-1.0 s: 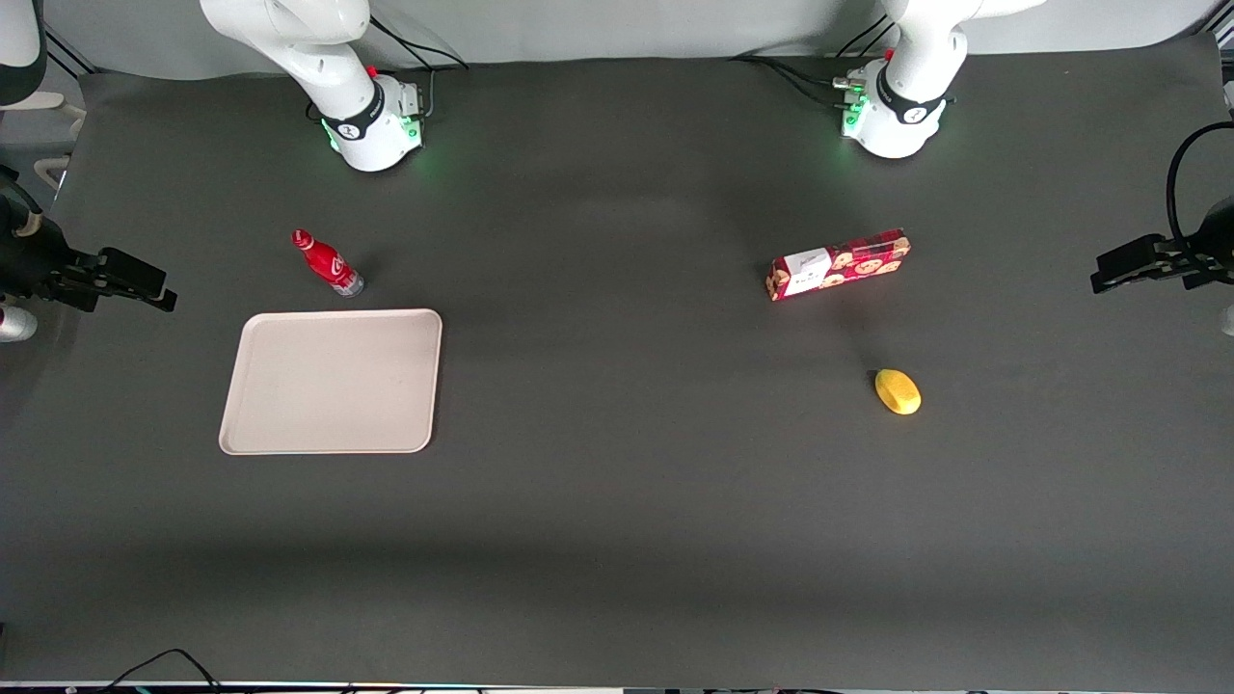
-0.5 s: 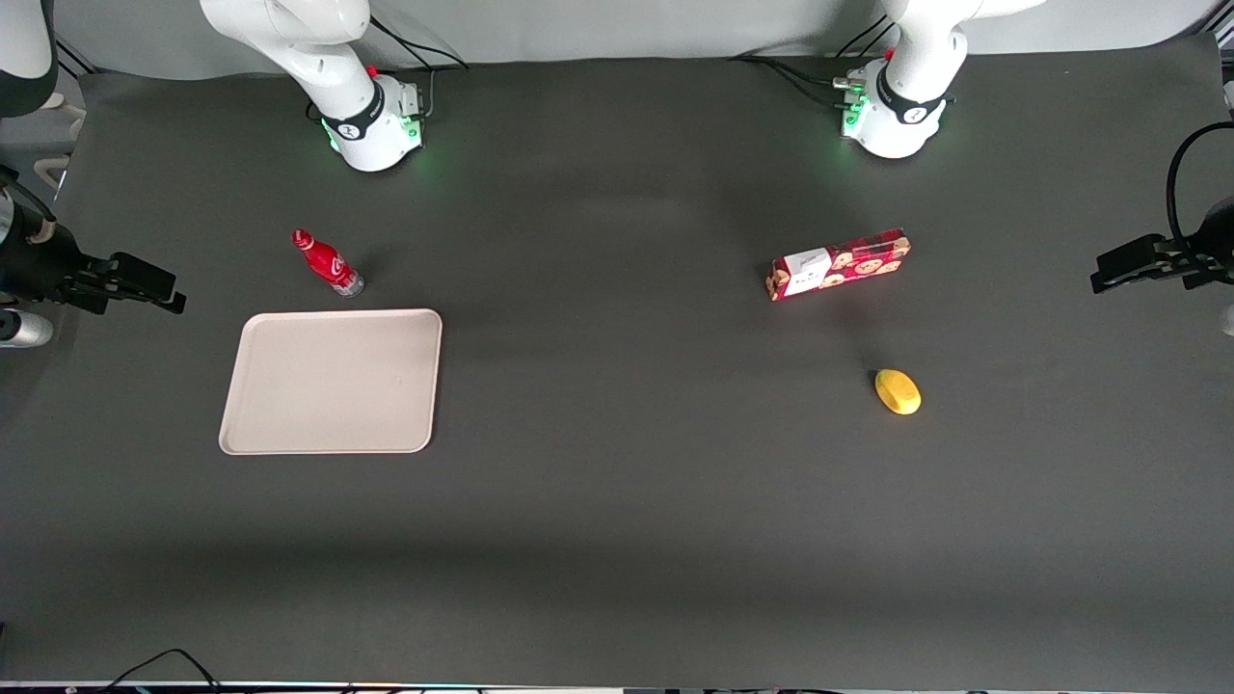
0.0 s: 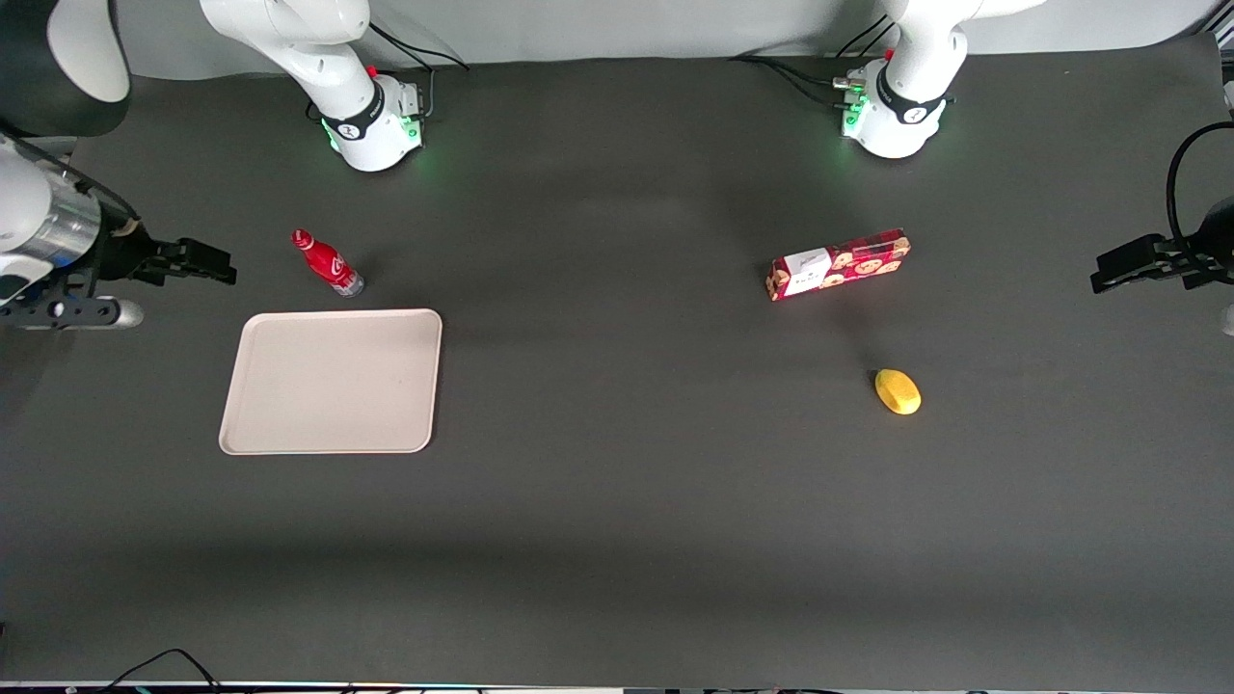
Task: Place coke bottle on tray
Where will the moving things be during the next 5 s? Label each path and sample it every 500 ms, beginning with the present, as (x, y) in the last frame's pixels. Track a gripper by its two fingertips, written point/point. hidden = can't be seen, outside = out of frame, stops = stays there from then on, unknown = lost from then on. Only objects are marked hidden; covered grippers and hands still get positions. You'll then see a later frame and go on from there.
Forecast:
red coke bottle: (330, 264) (330, 264) (330, 264) (330, 264) (330, 264) (330, 264) (315, 261) (273, 252) (213, 254) (152, 327) (154, 389)
gripper: (169, 278)/(233, 277) (214, 231)/(273, 229) (265, 240)/(317, 239) (284, 243)/(334, 242) (296, 249)/(332, 248) (308, 250)/(327, 249) (306, 247)/(325, 246) (255, 238)/(277, 237) (165, 219)/(192, 219) (83, 300)/(112, 301) (99, 379)/(124, 378)

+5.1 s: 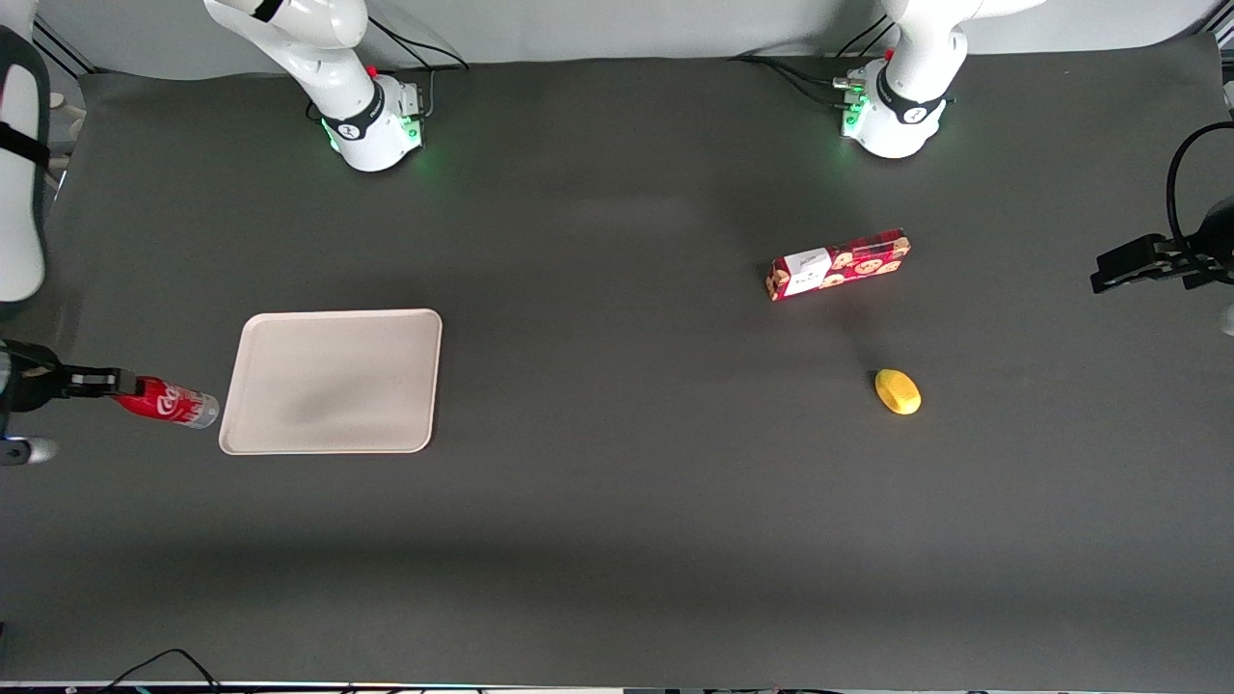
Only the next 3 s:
red coke bottle: (164, 401) (215, 394) (239, 389) (235, 388) stops
gripper: (116, 388)/(140, 388) (178, 382)/(200, 381) (209, 377)/(229, 376) (186, 375)/(223, 372) (157, 380)/(214, 375) (79, 360)/(149, 352) (36, 272)/(114, 264)

